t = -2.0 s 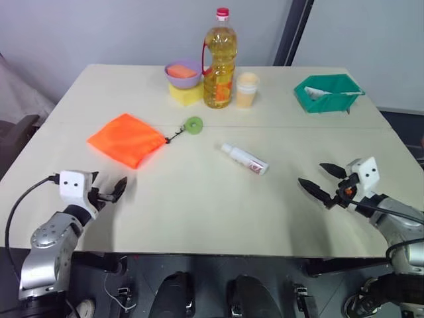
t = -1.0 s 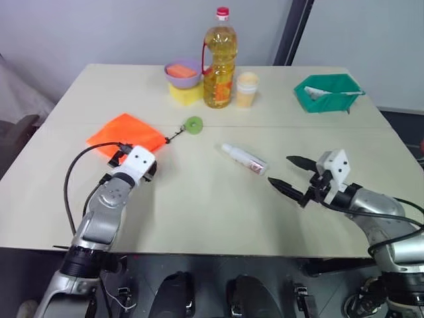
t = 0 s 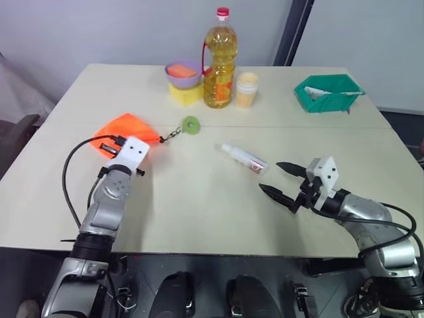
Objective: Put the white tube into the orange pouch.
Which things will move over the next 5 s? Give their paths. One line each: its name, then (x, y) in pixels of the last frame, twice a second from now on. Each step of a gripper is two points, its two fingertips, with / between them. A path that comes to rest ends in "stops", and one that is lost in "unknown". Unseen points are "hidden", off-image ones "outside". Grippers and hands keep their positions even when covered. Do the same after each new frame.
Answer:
orange drawstring pouch: (125, 138) (125, 134) (128, 138) (132, 140) (137, 141) (143, 142) (175, 153) (180, 160) (175, 161) stops
white tube: (246, 159) (246, 159) (246, 159) (246, 159) (246, 159) (246, 159) (246, 159) (246, 159) (245, 156) (227, 167) (216, 172)
green ring charm: (191, 125) (189, 126) (189, 126) (189, 126) (188, 126) (188, 126) (191, 134) (195, 140) stops
left gripper: (131, 140)/(136, 144) (126, 139)/(131, 140) (131, 144)/(144, 146) (141, 145)/(153, 147) (155, 144)/(163, 146) (169, 143)/(173, 145) (210, 154)/(213, 156) (178, 159)/(181, 162) (171, 156)/(174, 158) (169, 150)/(171, 152) (180, 155)/(182, 157)
right gripper: (276, 163)/(258, 184) (275, 163)/(258, 184) (272, 166)/(254, 186) (271, 166)/(254, 185) (271, 164)/(253, 184) (271, 162)/(253, 182) (273, 161)/(255, 182) (269, 157)/(251, 175) (262, 160)/(252, 167) (248, 170)/(238, 180) (234, 173)/(225, 182)

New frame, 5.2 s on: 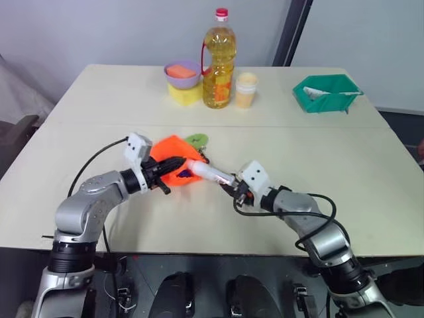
orange drawstring pouch: (176, 161) (171, 159) (170, 161) (173, 165) (171, 167) (170, 168) (179, 167) stops
white tube: (212, 174) (190, 167) (182, 166) hidden hidden hidden hidden hidden hidden hidden hidden
green ring charm: (196, 142) (196, 143) (196, 143) (196, 144) (194, 144) (196, 146) (218, 158) (226, 163) (225, 163) (246, 157) (268, 150)
left gripper: (184, 157)/(186, 159) (199, 171)/(201, 173) (191, 178)/(193, 181) (177, 184)/(184, 193) (168, 181)/(180, 196) (160, 179)/(173, 194) (159, 175)/(172, 189) (163, 176)/(176, 190) (166, 178)/(178, 193) (167, 171)/(180, 187) (181, 160)/(194, 178)
right gripper: (229, 175)/(219, 184) (205, 170)/(199, 180) (208, 169)/(198, 185) (230, 158)/(213, 178) (219, 147)/(204, 157) (214, 159)/(208, 163) (239, 181)/(237, 184) (248, 161)/(237, 172) (238, 154)/(229, 162) (256, 151)/(251, 155) (276, 147)/(274, 149)

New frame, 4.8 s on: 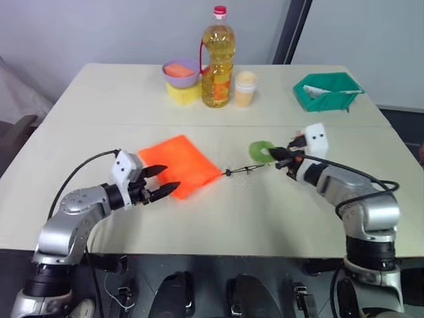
green ring charm: (262, 152) (276, 146) (266, 144) (262, 142) (257, 144) (251, 146) (255, 147) (258, 147) stops
left gripper: (168, 166)/(180, 182) (201, 152)/(215, 172) (216, 155)/(225, 170) (225, 161)/(231, 181) (227, 162)/(232, 180) (229, 163)/(232, 180) (230, 162)/(234, 178) (232, 161)/(236, 177) (234, 162)/(238, 177) (233, 164)/(236, 175) (231, 164)/(233, 172)
right gripper: (270, 148)/(268, 150) (284, 144)/(282, 146) (274, 141)/(272, 143) (271, 138)/(269, 140) (265, 140)/(263, 142) (260, 141)/(258, 144) (263, 142)/(261, 145) (267, 142)/(265, 144) stops

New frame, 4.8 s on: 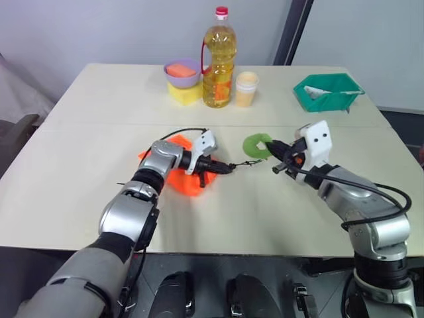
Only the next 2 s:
left gripper: (231, 168)/(233, 171) (231, 159)/(234, 173) (231, 151)/(235, 175) (233, 157)/(235, 173) (234, 163)/(235, 169)

